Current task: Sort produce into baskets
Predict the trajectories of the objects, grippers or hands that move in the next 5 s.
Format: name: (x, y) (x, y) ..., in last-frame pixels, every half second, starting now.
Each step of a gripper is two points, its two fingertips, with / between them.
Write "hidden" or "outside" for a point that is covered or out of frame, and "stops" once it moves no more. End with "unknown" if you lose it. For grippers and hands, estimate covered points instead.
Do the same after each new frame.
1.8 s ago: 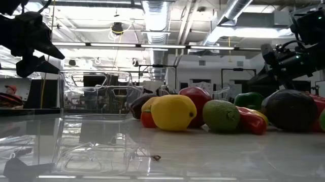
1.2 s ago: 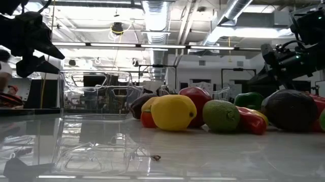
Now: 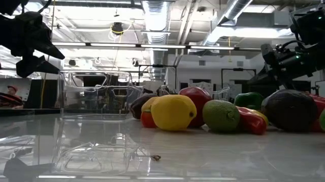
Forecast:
small orange-yellow lemon: (156, 110) (156, 110) (156, 110) (156, 110) (156, 110) (156, 110) (156, 110) (156, 110) (155, 110) (152, 110) (150, 111)
robot's left gripper: (61, 73)/(64, 60) (64, 72)/(71, 60) (70, 62)/(76, 49) (86, 17)/(80, 0) (87, 20)/(81, 4) (87, 16)/(81, 1) (124, 19)/(123, 7) (166, 40)/(168, 29) (170, 80)/(166, 82) (163, 101)/(142, 108) (161, 101)/(143, 108)
robot's right gripper: (247, 84)/(249, 86) (247, 84)/(249, 86) (247, 84)/(249, 86) (248, 84)/(249, 86) (247, 83)/(249, 85) (244, 79)/(245, 81) (240, 69)/(241, 71) (240, 64)/(241, 70) (238, 59)/(238, 66) stops

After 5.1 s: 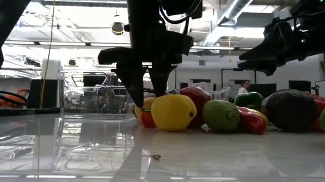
large yellow lemon: (174, 113) (174, 113) (174, 113) (174, 113) (174, 113) (177, 113) (186, 113) (191, 113) stops
small orange-yellow lemon: (149, 111) (148, 111) (147, 111) (142, 109) (126, 108) (112, 108) (114, 109) stops
red strawberry: (149, 119) (149, 119) (149, 119) (149, 119) (149, 119) (150, 119) (151, 118) (153, 114) (167, 92) (179, 71) (172, 76)
robot's left gripper: (161, 100)/(142, 108) (171, 78)/(154, 82) (155, 93)/(149, 96) (154, 94)/(155, 97) (144, 110)/(144, 118) (162, 91)/(156, 93) (162, 111)/(148, 116) (156, 121)/(147, 126) (169, 85)/(168, 86) (181, 75)/(183, 76) (172, 78)/(177, 79)

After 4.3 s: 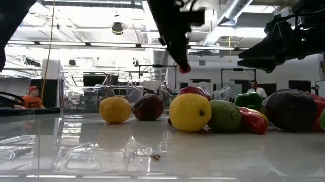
large yellow lemon: (190, 113) (190, 113) (190, 113) (190, 113) (190, 113) (190, 113) (190, 113) (190, 113) (190, 113) (182, 112) (173, 114)
red strawberry: (184, 67) (172, 76) hidden hidden hidden hidden hidden hidden hidden hidden hidden
large round red fruit: (195, 107) (195, 107) (195, 107) (195, 107) (195, 107) (195, 107) (195, 107) (195, 107) (195, 107) (174, 106) (145, 105)
long dark brown vegetable: (191, 116) (191, 116) (191, 116) (191, 116) (188, 116) (176, 115) (167, 115) (164, 115) (164, 115) (164, 115) hidden
robot's left gripper: (185, 69)/(186, 70) (172, 78)/(175, 79) (183, 76)/(189, 76) (202, 82)/(210, 78) (190, 105)/(204, 103) (182, 119)/(193, 121) (184, 110)/(190, 111) (178, 105)/(184, 105) (191, 86)/(196, 81) (202, 91)/(206, 87) (216, 78)/(219, 76)

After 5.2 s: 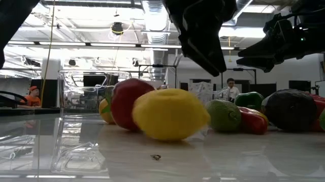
large round red fruit: (135, 105) (140, 105) (147, 104) (148, 105) (143, 106) (133, 105) (159, 73) (160, 53) hidden hidden hidden
robot's left gripper: (218, 75)/(224, 72) (223, 73)/(229, 68) (184, 80)/(179, 78) (161, 82)/(148, 84) (157, 98)/(141, 105) (148, 105)/(130, 115) (176, 65)/(170, 70) (167, 51)/(163, 55) (170, 53)/(170, 60) (175, 67)/(182, 71) (179, 66)/(188, 70)

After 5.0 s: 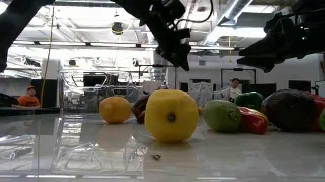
long dark brown vegetable: (164, 115) (164, 115) (164, 115) (163, 115) (160, 115) (159, 115) (167, 95) (154, 63) (116, 68) (110, 102) (109, 109)
robot's left gripper: (179, 66)/(188, 70) (186, 67)/(194, 65) (176, 89)/(186, 89) (182, 96)/(192, 100) (167, 111)/(175, 115) (170, 114)/(173, 117) (182, 112)/(184, 113) (159, 47)/(161, 48) (121, 63)/(123, 70) (154, 83)/(160, 86) (154, 92)/(156, 99)

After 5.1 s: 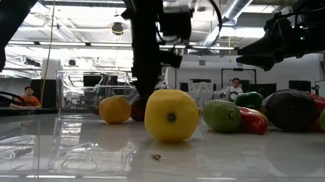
dark purple fruit: (143, 107) (147, 99) (159, 76) (163, 57) (153, 52) (155, 46) (168, 68) (176, 83) hidden hidden hidden
robot's left gripper: (150, 100)/(150, 108) (147, 110)/(141, 120) (170, 66)/(169, 75) (169, 59)/(165, 70) (159, 56)/(158, 65) (154, 47)/(163, 44) (169, 68)/(181, 67) (179, 68)/(191, 71) (189, 58)/(195, 53) (203, 80)/(218, 65) (195, 93)/(192, 89)

